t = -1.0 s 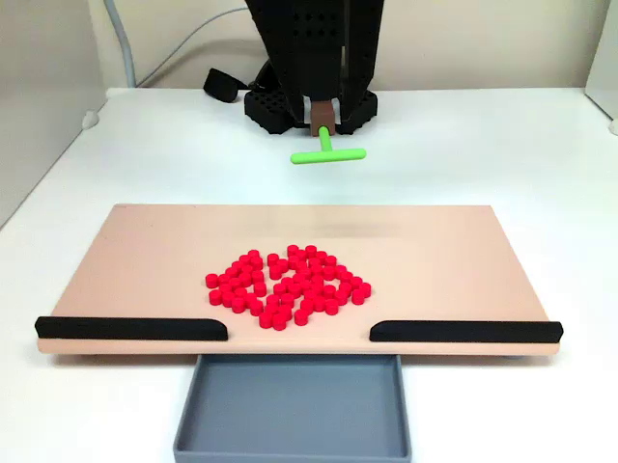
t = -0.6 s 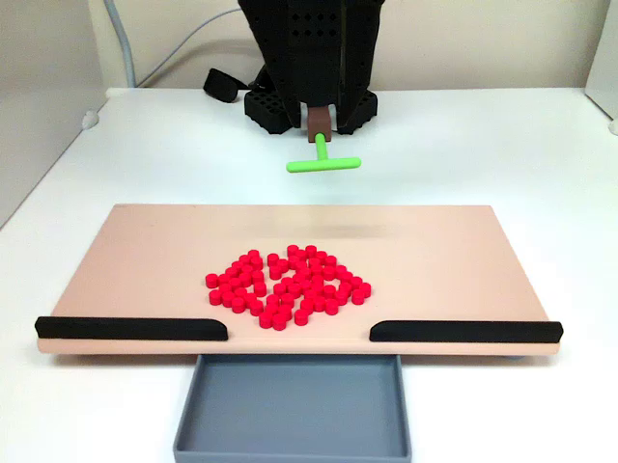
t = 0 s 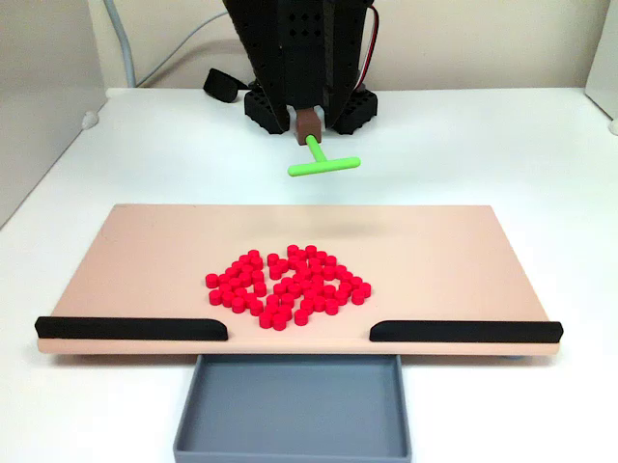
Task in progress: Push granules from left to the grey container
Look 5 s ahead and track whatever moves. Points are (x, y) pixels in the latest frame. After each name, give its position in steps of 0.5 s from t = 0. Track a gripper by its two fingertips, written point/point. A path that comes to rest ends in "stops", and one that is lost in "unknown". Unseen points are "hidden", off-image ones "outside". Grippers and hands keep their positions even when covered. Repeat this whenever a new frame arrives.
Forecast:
green T-shaped pusher with brown handle: (316, 146) (302, 146) (300, 145) (320, 130) (322, 145) (361, 170) (419, 199) (425, 235) (434, 256) (434, 268) (424, 277)
black robot gripper: (289, 130)/(326, 126) (279, 130)/(316, 127) (278, 130)/(316, 127) (308, 116)/(343, 117) (328, 122)/(359, 132) (381, 142)/(407, 160) (447, 171)/(471, 194) (462, 211)/(479, 237) (474, 234)/(489, 262) (475, 245)/(489, 274) (465, 255)/(478, 285)

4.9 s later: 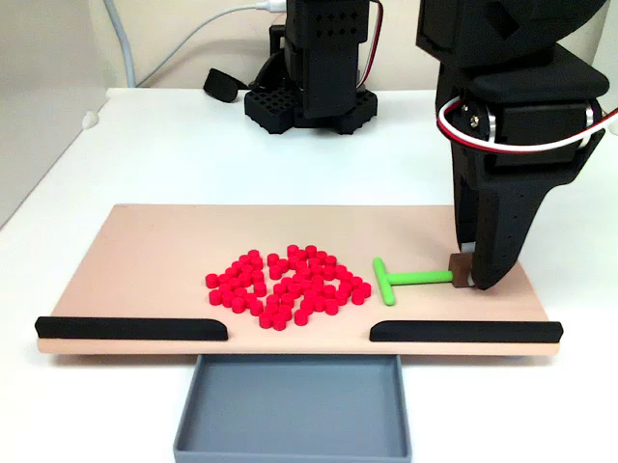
green T-shaped pusher with brown handle: (427, 277) (416, 279) (408, 280) (405, 282) (400, 284) (396, 286) (389, 289) (388, 288) (402, 273) (375, 204) (348, 134)
black robot gripper: (467, 255)/(481, 285) (457, 256)/(470, 287) (449, 257)/(463, 289) (445, 257)/(460, 289) (439, 258)/(455, 290) (436, 259)/(452, 291) (430, 261)/(446, 292) (429, 260)/(445, 291) (439, 243)/(458, 272) (383, 180)/(411, 194) (328, 116)/(364, 116)

